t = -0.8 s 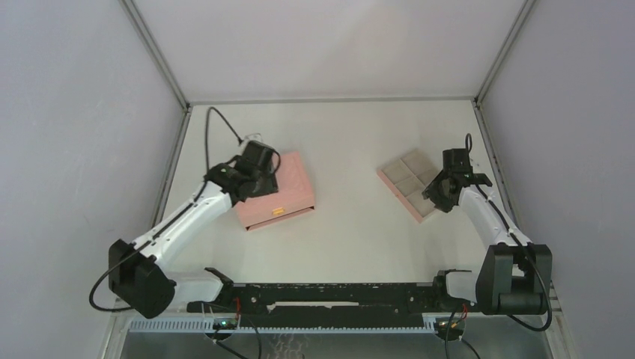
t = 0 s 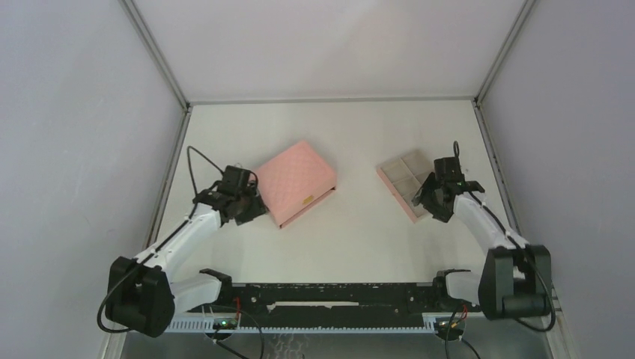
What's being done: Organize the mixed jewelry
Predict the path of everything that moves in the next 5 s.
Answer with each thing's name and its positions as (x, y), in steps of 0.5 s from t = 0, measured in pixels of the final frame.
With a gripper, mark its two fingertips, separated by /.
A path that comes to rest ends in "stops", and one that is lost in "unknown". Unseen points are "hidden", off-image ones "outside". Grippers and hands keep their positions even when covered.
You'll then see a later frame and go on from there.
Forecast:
pink drawer tray with beige compartments: (417, 183) (417, 183) (414, 188) (409, 197) (405, 205) (397, 200) (390, 196) (383, 202) (353, 219) (347, 221) (348, 211)
robot's left gripper: (253, 217)/(266, 211) (266, 200)/(280, 194) (257, 200)/(271, 194) (259, 201)/(274, 196) (259, 200)/(274, 194) (256, 200)/(271, 194) (255, 201)/(270, 196) (243, 179)/(257, 171) (249, 178)/(261, 170) (254, 176)/(266, 168) (258, 176)/(270, 168)
robot's right gripper: (416, 204)/(433, 216) (392, 177)/(410, 183) (365, 173)/(382, 178) (385, 211)/(405, 215) (389, 205)/(403, 224) (385, 211)/(393, 227) (388, 225)/(388, 225) (397, 233)/(397, 233) (371, 243)/(371, 243) (371, 243)/(371, 243) (368, 232)/(368, 232)

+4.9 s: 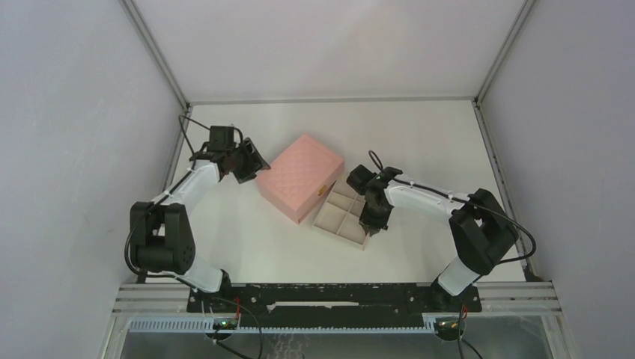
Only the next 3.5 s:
pink quilted jewelry box: (303, 178) (303, 178) (305, 178) (312, 179) (314, 179) (314, 179) (316, 180) (321, 181)
pink drawer tray with beige compartments: (349, 211) (345, 209) (341, 205) (340, 199) (340, 197) (340, 197) hidden hidden
robot's left gripper: (258, 176)/(270, 168) (262, 176)/(273, 168) (266, 179)/(278, 172) (277, 183)/(289, 176) (272, 179)/(286, 173) (269, 172)/(282, 166) (282, 175)/(296, 170) (281, 174)/(295, 169)
robot's right gripper: (370, 233)/(370, 233) (366, 231)/(366, 231) (360, 228)/(360, 228) (353, 220)/(353, 220) (356, 197)/(365, 199) (384, 201)/(384, 201) (349, 195)/(349, 195) (349, 192)/(349, 192)

